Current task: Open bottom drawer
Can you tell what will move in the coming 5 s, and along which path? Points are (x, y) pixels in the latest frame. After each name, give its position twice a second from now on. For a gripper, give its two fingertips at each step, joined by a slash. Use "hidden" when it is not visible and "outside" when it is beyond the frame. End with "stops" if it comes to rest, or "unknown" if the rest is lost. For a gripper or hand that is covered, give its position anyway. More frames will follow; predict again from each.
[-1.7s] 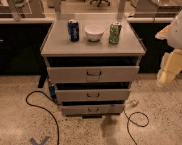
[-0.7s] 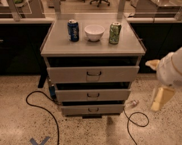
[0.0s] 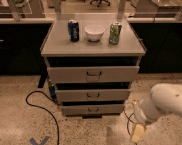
robot gripper with yellow fingers: (130, 103)/(133, 142) (125, 116)/(127, 143) (120, 129)/(121, 144) (120, 129)/(121, 144) (122, 121)/(120, 144) (121, 121)/(120, 144) (116, 121)/(113, 144) (110, 119)/(107, 144) (109, 117)/(106, 144) (109, 110)/(105, 134) (110, 106)/(105, 129)

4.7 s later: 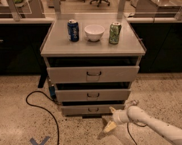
robot gripper with yellow fingers: (110, 107)/(104, 131) (111, 105)/(105, 128) (112, 103)/(105, 125) (114, 101)/(106, 121) (115, 100)/(107, 120) (114, 100)/(106, 120) (113, 107)/(105, 127) (112, 105)/(101, 124) (111, 105)/(100, 123) (113, 103)/(101, 120) (113, 101)/(101, 117)

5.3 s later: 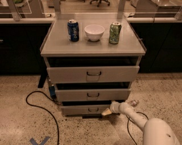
gray drawer with metal handle: (93, 109) (93, 109) (93, 109) (93, 109) (93, 109) (93, 110) (93, 110) (93, 111) (93, 111) (94, 111) (94, 114)
robot gripper with yellow fingers: (113, 100)/(102, 114) (112, 100)/(102, 114) (112, 100)/(102, 115) (112, 100)/(102, 116) (112, 101)/(101, 117) (111, 102)/(102, 114) (109, 104)/(104, 111) (107, 106)/(104, 112) (110, 106)/(107, 111) (112, 107)/(110, 112) (114, 111)/(113, 115)

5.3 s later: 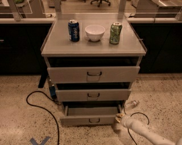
robot gripper with yellow fingers: (116, 115)/(116, 118) (117, 117)/(116, 119) (117, 117)/(116, 119) (118, 115)/(116, 121) (122, 112)/(114, 126) (124, 109)/(113, 129) (121, 107)/(111, 127) (113, 106)/(105, 126) (113, 106)/(105, 126) (112, 107)/(105, 122) (110, 109)/(106, 117)

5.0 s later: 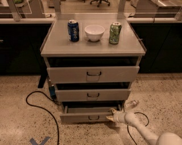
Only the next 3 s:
robot gripper with yellow fingers: (110, 109)/(106, 117) (110, 109)/(106, 117) (110, 109)/(106, 117) (111, 111)/(108, 117) (115, 114)/(115, 117) (117, 116)/(115, 119) (128, 127)/(127, 129)

